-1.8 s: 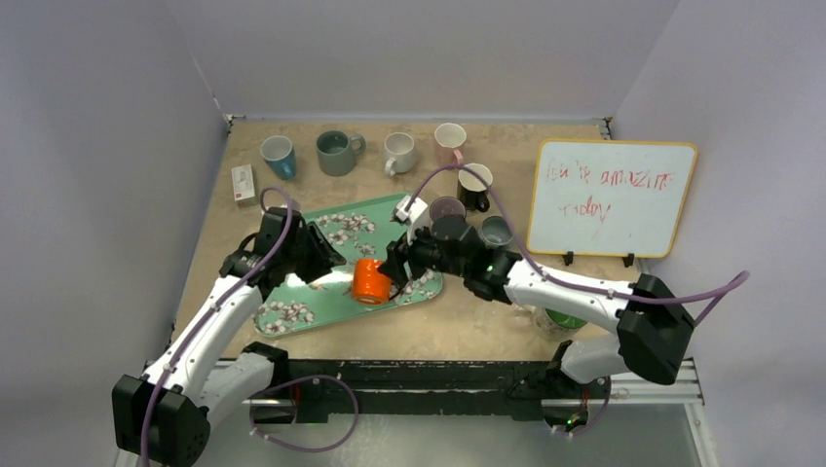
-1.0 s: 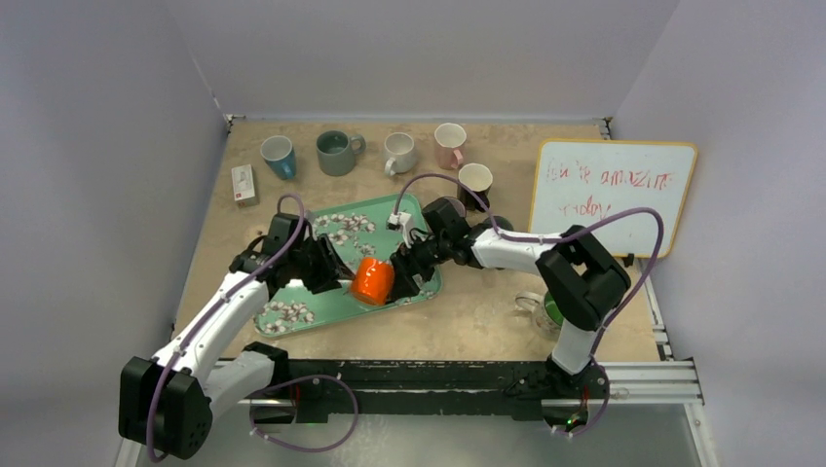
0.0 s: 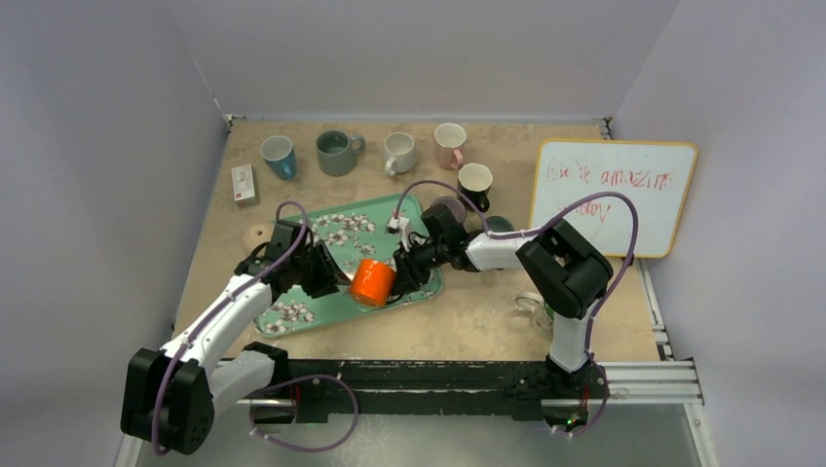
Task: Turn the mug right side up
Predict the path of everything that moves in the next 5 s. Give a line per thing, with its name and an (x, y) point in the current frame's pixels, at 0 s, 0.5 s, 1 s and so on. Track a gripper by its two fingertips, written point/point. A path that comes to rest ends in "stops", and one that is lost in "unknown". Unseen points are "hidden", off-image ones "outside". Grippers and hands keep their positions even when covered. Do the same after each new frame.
orange mug: (373, 283) (372, 273) (375, 263) (415, 266) (461, 273) (472, 286) hidden hidden hidden (487, 288) hidden
robot's left gripper: (340, 287)/(349, 281) (338, 287)/(347, 281) (317, 255)/(346, 245) (295, 254)/(333, 250) (292, 256)/(331, 254) (291, 254)/(330, 252) (291, 254)/(330, 253) (290, 254)/(329, 252) (278, 257)/(319, 250) (262, 251)/(302, 236) (242, 248)/(274, 224)
robot's right gripper: (390, 293)/(393, 286) (392, 287)/(393, 286) (397, 268)/(399, 266) (452, 260)/(455, 258) (484, 289)/(487, 287) (493, 296)/(496, 295) (493, 297)/(502, 296) (479, 291)/(501, 288) (450, 275)/(491, 268) (423, 285)/(459, 272) (414, 288)/(448, 271)

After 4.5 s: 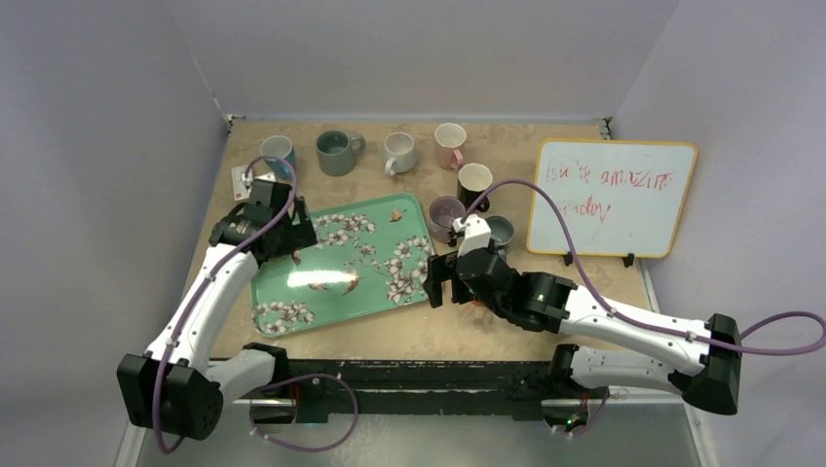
robot's left gripper: (265, 252)/(306, 240) (245, 248)/(279, 225) (239, 260)/(264, 229) (247, 265)/(268, 233) (265, 271)/(283, 241) (248, 264)/(253, 251) (243, 268)/(244, 267) (265, 273)/(266, 272) (280, 268)/(280, 266) (277, 271)/(285, 261) (273, 260)/(282, 251)
robot's right gripper: (425, 284)/(462, 271) (415, 287)/(450, 271) (415, 291)/(449, 272) (419, 291)/(452, 273) (418, 292)/(452, 274) (417, 295)/(450, 277) (416, 297)/(449, 280) stops

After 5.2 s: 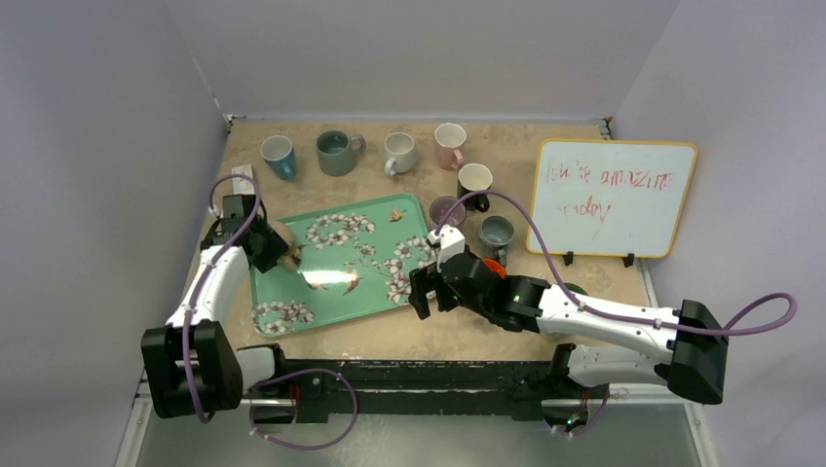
tan round mug: (277, 243) (277, 244) (282, 245) (291, 249) (304, 253) (310, 257) (313, 259) (314, 259) (315, 259) (318, 257) (330, 254)
robot's left gripper: (277, 260)/(287, 252) (282, 262)/(289, 255) (284, 261)/(289, 257) (299, 266)/(303, 262) (310, 268)/(313, 264) (312, 270)/(316, 265) (314, 270)/(317, 265) (314, 270)/(317, 264) (315, 269)/(318, 264) (314, 266)/(316, 261) (313, 262)/(318, 254)
robot's right gripper: (410, 298)/(443, 279) (410, 296)/(443, 278) (409, 292)/(442, 273) (406, 291)/(438, 275) (386, 290)/(411, 271) (342, 279)/(360, 257) (329, 291)/(338, 271) (322, 292)/(332, 272) (310, 287)/(321, 268) (311, 272)/(312, 270) (321, 270)/(324, 266)

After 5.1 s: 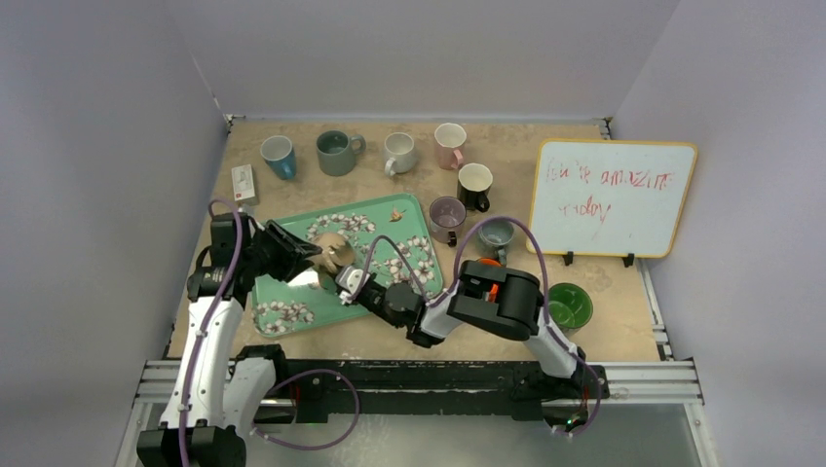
tan round mug: (333, 253) (351, 256) (370, 263) (400, 281) (432, 313) (448, 327) (452, 331) (446, 331) stops
robot's left gripper: (313, 259)/(320, 249) (295, 245)/(320, 228) (279, 251)/(313, 239) (268, 253)/(304, 239) (259, 253)/(297, 238) (253, 258)/(291, 240) (250, 259)/(288, 241) (250, 259)/(287, 240) (250, 258)/(287, 240) (256, 257)/(293, 241) (318, 233)/(340, 240)
robot's right gripper: (327, 268)/(330, 264) (348, 271)/(351, 266) (360, 267)/(363, 262) (396, 287)/(397, 281) (426, 320)/(426, 314) (435, 334)/(435, 329) (422, 333)/(423, 327) (415, 334)/(416, 324) (417, 336)/(418, 326) (407, 336)/(410, 303) (419, 283)/(448, 246)

